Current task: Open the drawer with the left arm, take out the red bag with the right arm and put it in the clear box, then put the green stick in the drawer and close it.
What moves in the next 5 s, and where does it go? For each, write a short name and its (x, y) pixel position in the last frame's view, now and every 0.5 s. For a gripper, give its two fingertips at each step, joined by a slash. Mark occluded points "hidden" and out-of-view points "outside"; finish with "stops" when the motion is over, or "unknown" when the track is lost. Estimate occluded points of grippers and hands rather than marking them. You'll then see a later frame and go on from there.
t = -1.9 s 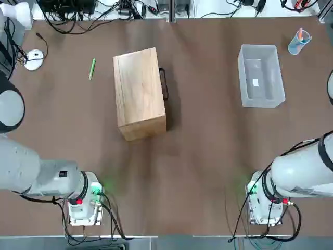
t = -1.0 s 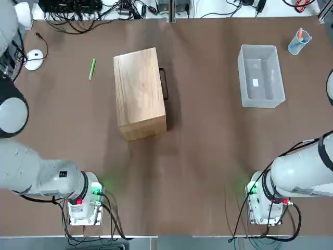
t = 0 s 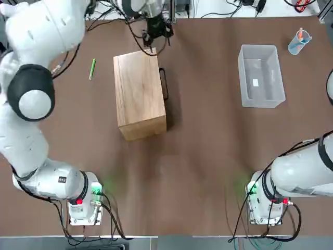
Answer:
wooden drawer with black handle: (146, 90) (146, 90) (146, 90) (146, 90) (148, 89) (154, 88) (160, 86) (163, 86) stops
left gripper: (170, 45)/(151, 49) (174, 60)/(156, 63) (179, 76)/(162, 76) (180, 83)/(163, 84) (177, 87)/(166, 87) (176, 88)/(172, 87) (183, 87)/(179, 86) (185, 85)/(182, 85) stops

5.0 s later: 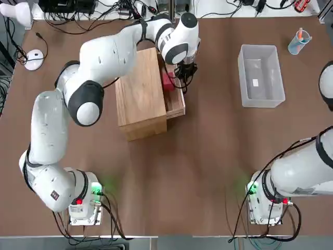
left gripper: (187, 84)/(183, 84) (193, 79)/(183, 80) (201, 71)/(184, 74) (203, 67)/(185, 71) (189, 41)/(172, 46) (152, 22)/(135, 27) (119, 25)/(103, 28) (101, 39)/(86, 40) (95, 55)/(82, 56) (95, 66)/(84, 66) (94, 70)/(87, 70)
right gripper: outside outside (261, 16)/(257, 8) (259, 19)/(254, 9) (252, 20)/(249, 9) (236, 27)/(224, 15) (204, 48)/(193, 33) (179, 76)/(173, 61) (173, 88)/(171, 74) (170, 93)/(170, 80) (169, 91)/(170, 79)

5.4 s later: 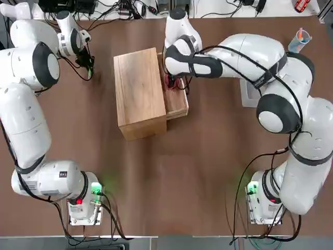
wooden drawer with black handle: (167, 85) (167, 85) (167, 85) (167, 85) (167, 85) (167, 85) (167, 85) (167, 85) (167, 85) (163, 86) (153, 88)
small red bag: (172, 81) (186, 57) (222, 46) (253, 41) (262, 56) (258, 66) (255, 74) (255, 74) (255, 74) (255, 74) hidden
green stick: (91, 69) (86, 58) (99, 45) (117, 35) (147, 41) (161, 58) (172, 75) (175, 82) (176, 82) (176, 82) hidden
left gripper: (92, 70)/(89, 70) (88, 60)/(85, 59) (101, 47)/(98, 46) (118, 37)/(115, 37) (149, 43)/(145, 43) (163, 60)/(159, 60) (175, 73)/(169, 74) (170, 56)/(154, 58) (134, 29)/(116, 31) (102, 14)/(84, 16) (85, 17)/(67, 18)
right gripper: (171, 86)/(170, 76) (187, 63)/(183, 51) (225, 50)/(217, 42) (257, 43)/(248, 38) (268, 56)/(257, 52) (265, 54)/(252, 50) (257, 52)/(242, 47) (225, 60)/(212, 52) (205, 71)/(199, 63) (191, 80)/(189, 72) (178, 87)/(177, 79)

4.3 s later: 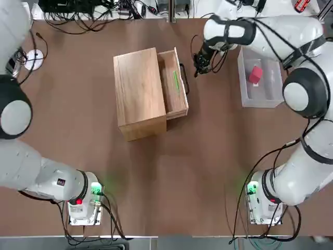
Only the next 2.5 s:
wooden drawer with black handle: (167, 85) (157, 87) (148, 89) stops
left gripper: (108, 13)/(91, 16) (91, 16)/(74, 18) (75, 19)/(57, 19) (73, 16)/(56, 16) stops
right gripper: (196, 77)/(194, 69) (183, 84)/(182, 76) (170, 91)/(169, 83) (181, 78)/(180, 71) (221, 53)/(216, 48) outside

